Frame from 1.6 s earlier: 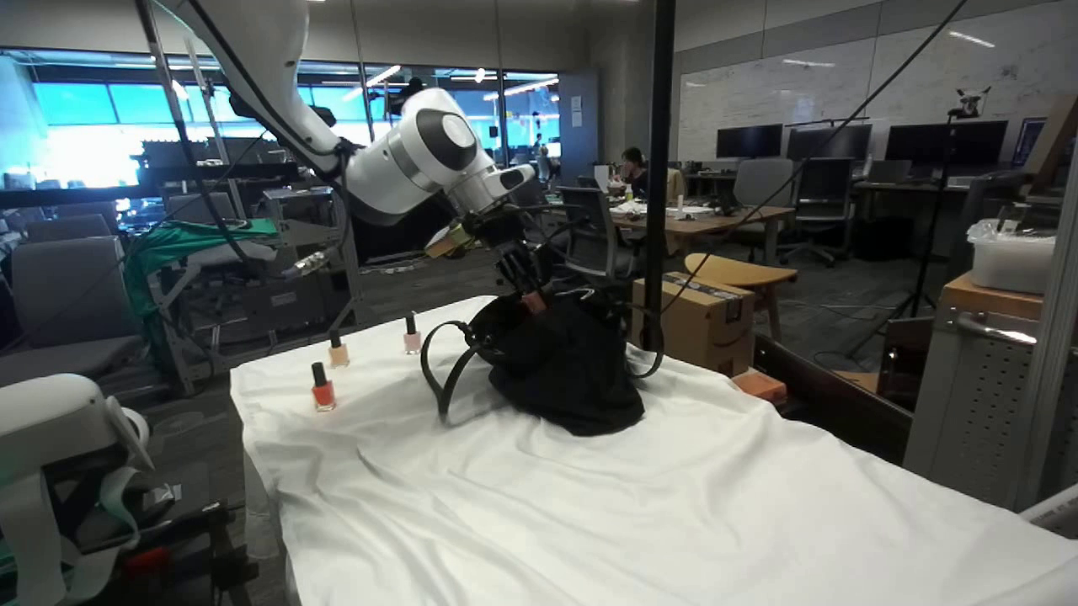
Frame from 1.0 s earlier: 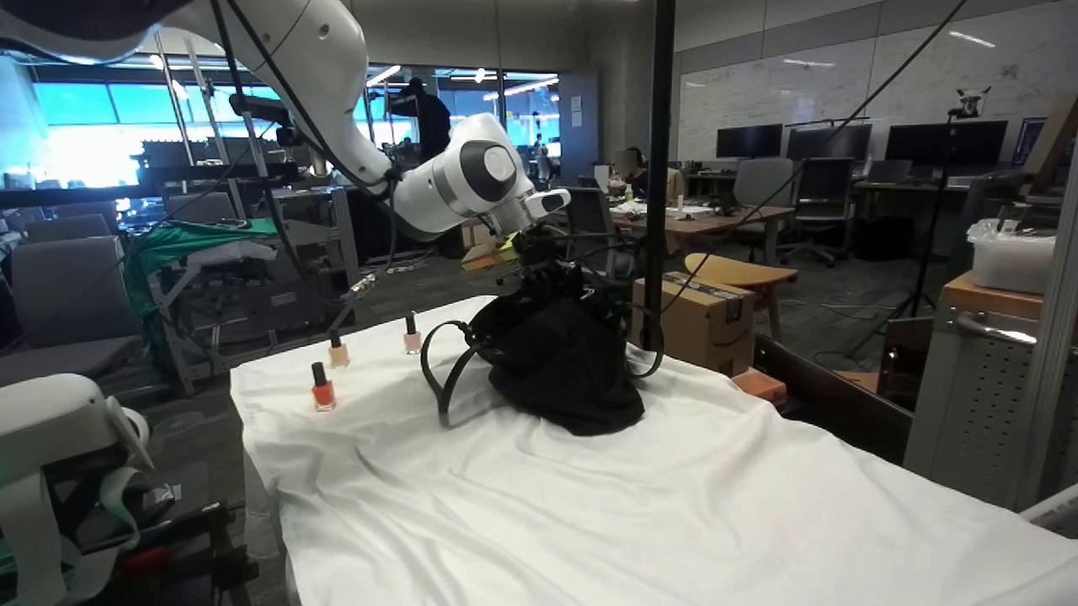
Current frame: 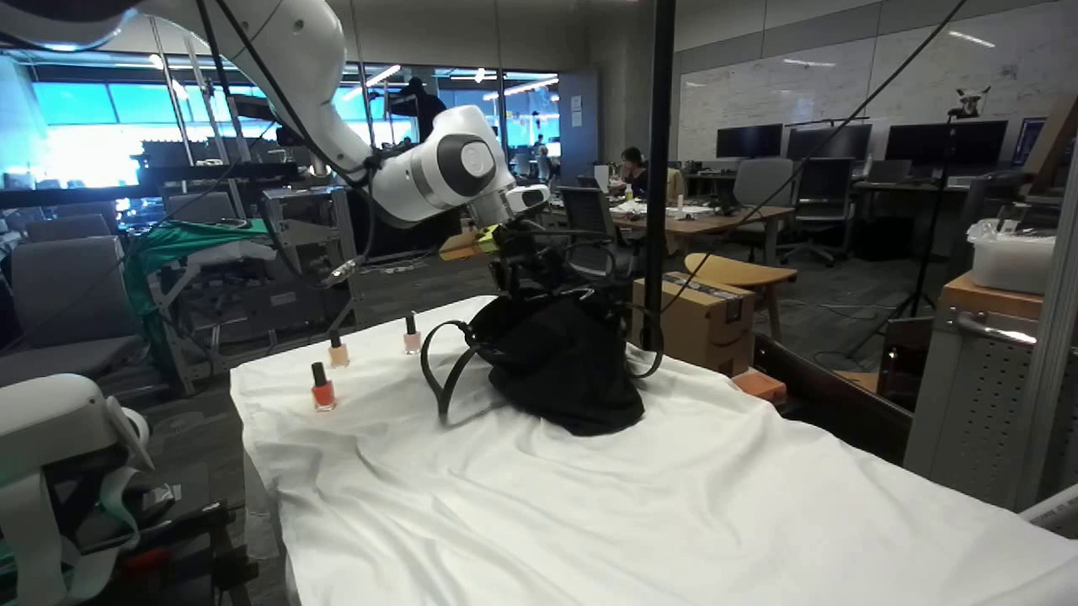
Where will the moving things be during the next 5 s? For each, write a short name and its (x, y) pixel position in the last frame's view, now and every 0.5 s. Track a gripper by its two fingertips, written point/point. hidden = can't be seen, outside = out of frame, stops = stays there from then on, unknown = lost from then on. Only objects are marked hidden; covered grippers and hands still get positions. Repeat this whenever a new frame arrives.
gripper: (560, 307)/(525, 310) (491, 314)/(460, 315) (418, 338)/(390, 334) (383, 350)/(354, 343) (383, 362)/(356, 353) (389, 376)/(371, 363) (381, 391)/(369, 375) (370, 402)/(361, 384) (362, 408)/(353, 388) (361, 416)/(352, 395) (361, 417)/(353, 396)

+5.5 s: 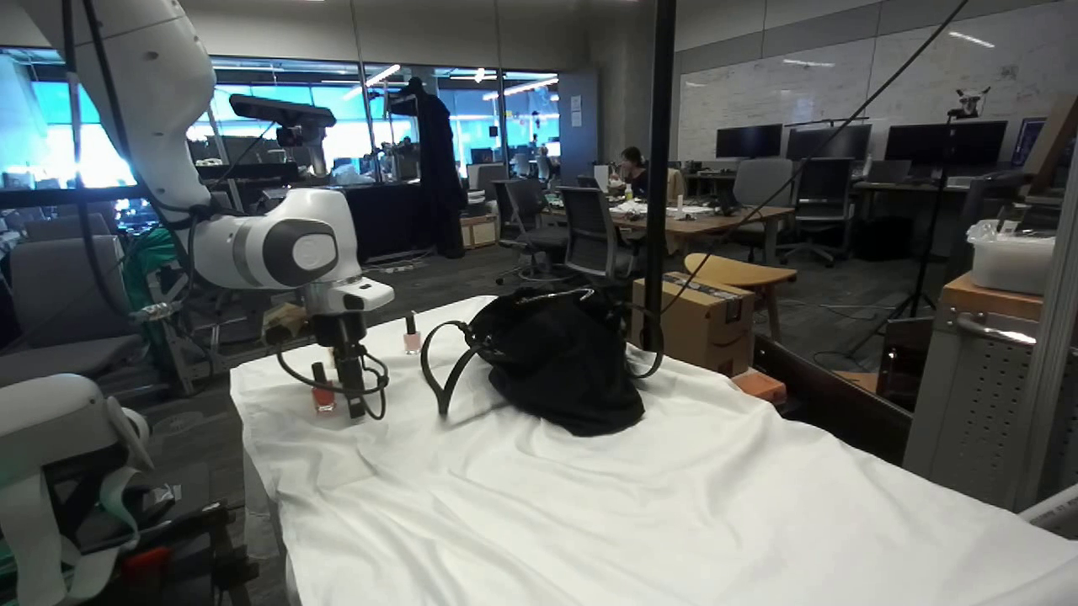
gripper: (359, 413)/(351, 393) (352, 404)/(343, 385) (344, 401)/(337, 383) (338, 403)/(330, 386) (339, 400)/(331, 383) (340, 394)/(332, 378) (334, 396)/(326, 380) (327, 403)/(320, 387) (329, 403)/(321, 387) (335, 402)/(328, 386) (342, 403)/(334, 386)

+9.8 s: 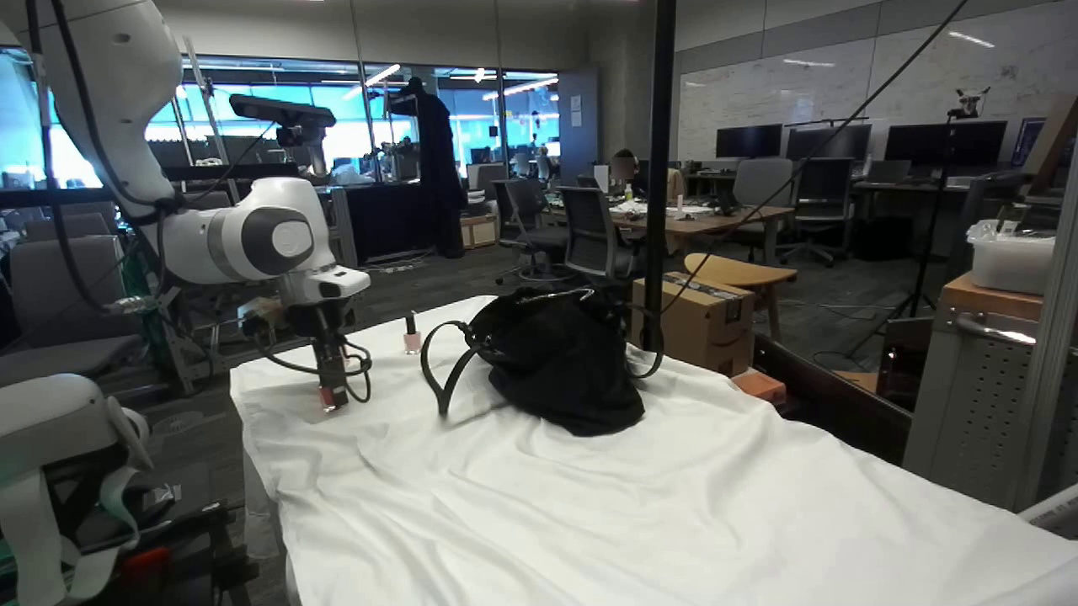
red nail polish bottle: (328, 389) (355, 378) (418, 336) (461, 306) hidden hidden hidden hidden hidden hidden hidden
gripper: (342, 402)/(338, 394) (367, 393)/(362, 387) (437, 349)/(428, 346) (500, 305)/(488, 305) (549, 307)/(535, 308) (593, 317)/(572, 319) (595, 315)/(561, 319) (560, 318)/(526, 322) (475, 335)/(448, 336) (397, 350)/(373, 346) (359, 354)/(338, 344)

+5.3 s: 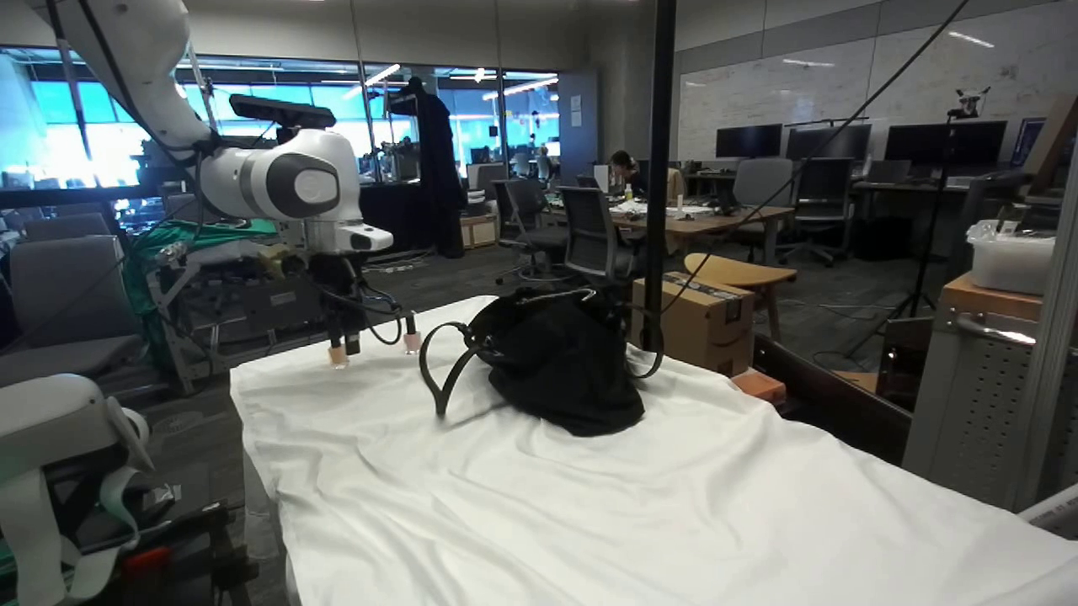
gripper: (354, 352)/(337, 338) (354, 340)/(338, 324) (353, 330)/(340, 312) (343, 339)/(333, 321) (340, 352)/(330, 333) (350, 364)/(339, 346) (354, 364)/(342, 346) (340, 364)/(329, 346) (340, 365)/(330, 349) (338, 369)/(333, 361) (341, 369)/(337, 361)

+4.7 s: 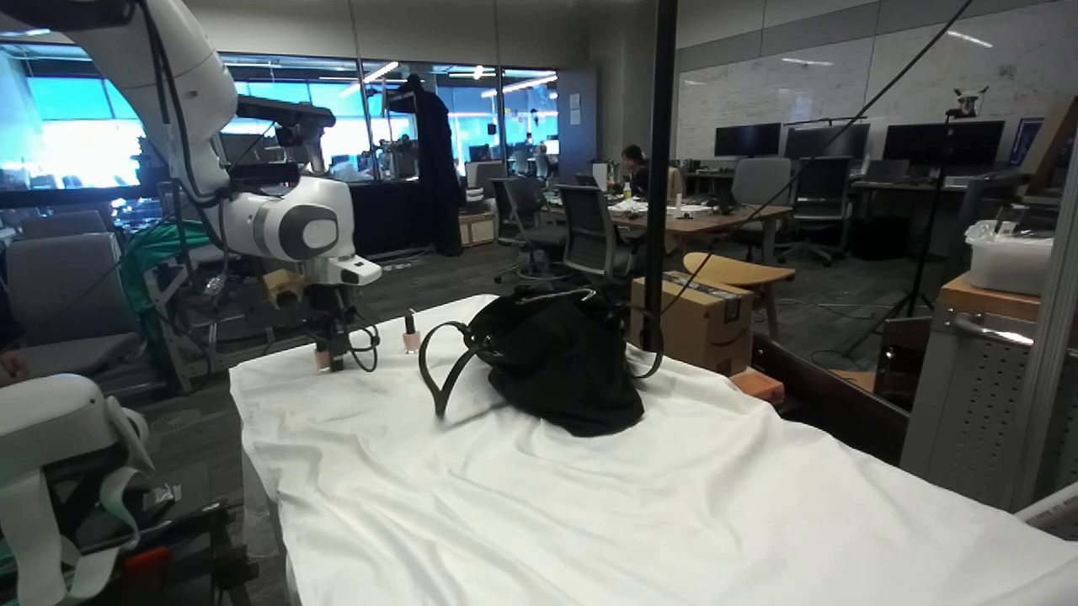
beige nail polish bottle: (323, 353) (323, 353) (315, 353) (314, 353) (322, 352) (360, 336) (398, 320) (478, 296) (527, 295) hidden hidden
gripper: (339, 369)/(334, 361) (340, 370)/(336, 362) (322, 377)/(313, 363) (317, 377)/(311, 367) (325, 375)/(320, 367) (347, 352)/(342, 345) (400, 340)/(395, 333) (487, 327)/(478, 321) (547, 329)/(535, 325) (572, 334)/(549, 327) (561, 336)/(533, 327)

